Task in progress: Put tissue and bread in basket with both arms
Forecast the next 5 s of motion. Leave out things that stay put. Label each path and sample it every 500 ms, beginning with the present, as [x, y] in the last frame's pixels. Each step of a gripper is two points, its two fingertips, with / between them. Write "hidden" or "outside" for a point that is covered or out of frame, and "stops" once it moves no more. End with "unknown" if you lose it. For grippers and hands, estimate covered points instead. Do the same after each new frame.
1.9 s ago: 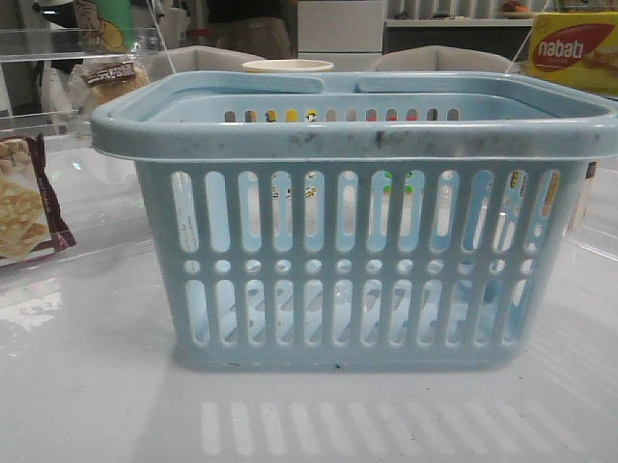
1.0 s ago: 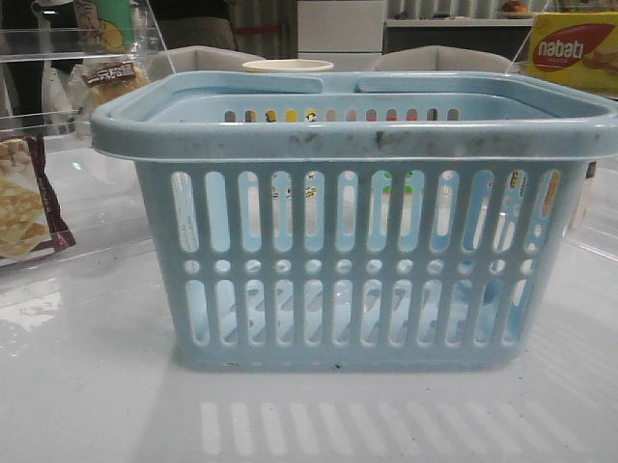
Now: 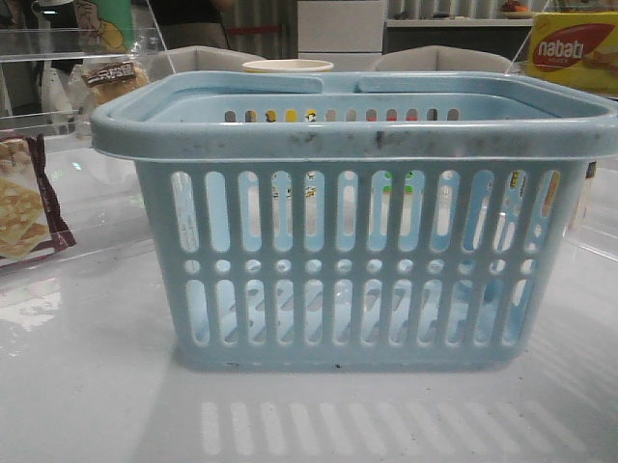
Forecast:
black tissue pack: hidden hidden hidden hidden hidden hidden hidden [558, 47] [511, 163] [464, 278] [451, 311]
robot's right gripper: outside outside outside outside outside outside outside [520, 35]/[556, 37] [396, 124]/[453, 123] [533, 41]/[609, 35] outside

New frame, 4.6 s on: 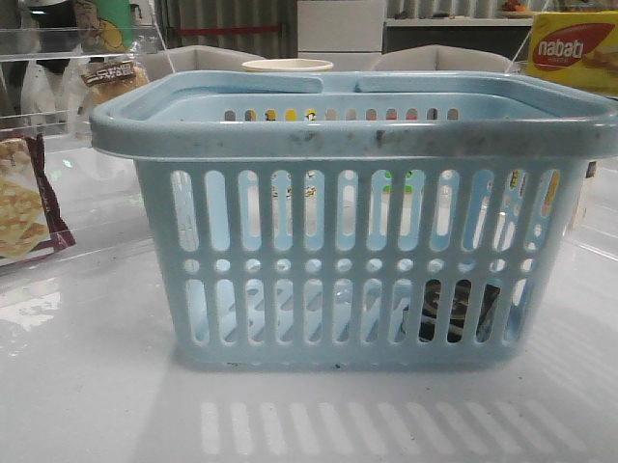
bread in clear wrapper: [112, 87] [112, 87] [112, 87] [112, 87] [112, 87] [112, 87] [112, 87] [105, 27] [159, 69] [218, 118] [251, 249]
robot's left gripper: outside outside outside outside/[3, 82] [13, 35]/[85, 40] [76, 74]/[131, 78] [98, 87]/[125, 89] [97, 5]/[111, 6] outside [257, 43]/[272, 44] [228, 34]/[282, 36]
robot's right gripper: [606, 24]/outside outside outside stops

